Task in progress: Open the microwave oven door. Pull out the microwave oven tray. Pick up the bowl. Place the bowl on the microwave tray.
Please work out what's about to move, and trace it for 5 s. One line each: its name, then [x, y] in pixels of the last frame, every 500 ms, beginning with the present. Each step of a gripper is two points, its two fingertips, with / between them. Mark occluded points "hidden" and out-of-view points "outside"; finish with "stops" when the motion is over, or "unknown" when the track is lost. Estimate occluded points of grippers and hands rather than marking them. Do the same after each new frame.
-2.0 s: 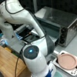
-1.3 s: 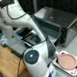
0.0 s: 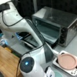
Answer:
green bowl: [56, 76] [56, 76] [56, 76] [58, 73] [56, 63] [55, 53] [51, 43] [47, 35] [43, 32] [44, 31] [45, 32]
orange toy carrot: hidden hidden hidden [58, 72] [57, 62] [56, 52] [53, 43] [49, 35] [44, 33] [45, 32] [47, 32]
gripper: outside outside outside outside [50, 75]/[51, 75] [48, 61]/[48, 60] [47, 50]/[47, 49] [40, 40]/[41, 39] [36, 37]/[36, 36] [38, 35]/[38, 35] [39, 36]/[40, 35]

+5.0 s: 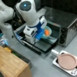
orange toy carrot: [47, 32] [47, 32] [47, 33] [48, 33] [49, 32] stops
gripper: [39, 36]/[40, 35] [40, 36]/[40, 35] [39, 37]/[40, 37] [40, 37]/[40, 36] [41, 36]/[41, 35] [41, 36]/[42, 35] [40, 38]/[43, 33] [38, 37]/[43, 30] [36, 34]/[42, 27] [36, 34]/[42, 26] [39, 36]/[45, 28]

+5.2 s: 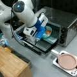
gripper: [39, 38]/[45, 30] [38, 43]/[43, 34] [39, 45]/[44, 36] [40, 48]/[45, 38] [41, 50]/[46, 41] [41, 52]/[45, 43] [41, 54]/[45, 44] [40, 55]/[44, 46] [40, 55]/[44, 46] [42, 55]/[46, 45] [43, 54]/[47, 45]

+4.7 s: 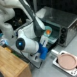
green bowl: [45, 32] [45, 32] [45, 32] [45, 32] [45, 32] [45, 32] [45, 32] [45, 32] hidden hidden [49, 30]
glass oven door: [39, 42] [39, 42] [39, 42] [39, 42] [39, 41] [39, 40] [39, 38] [40, 36] [42, 32] [44, 30] [45, 29]
gripper: [43, 54]/[46, 45] [43, 54]/[47, 45] [45, 53]/[48, 44] [45, 52]/[49, 44] [45, 52]/[49, 43] [46, 49]/[50, 41] [47, 46]/[52, 37] [48, 42]/[54, 33] [48, 37]/[55, 29] [48, 34]/[55, 26] [47, 31]/[53, 23]

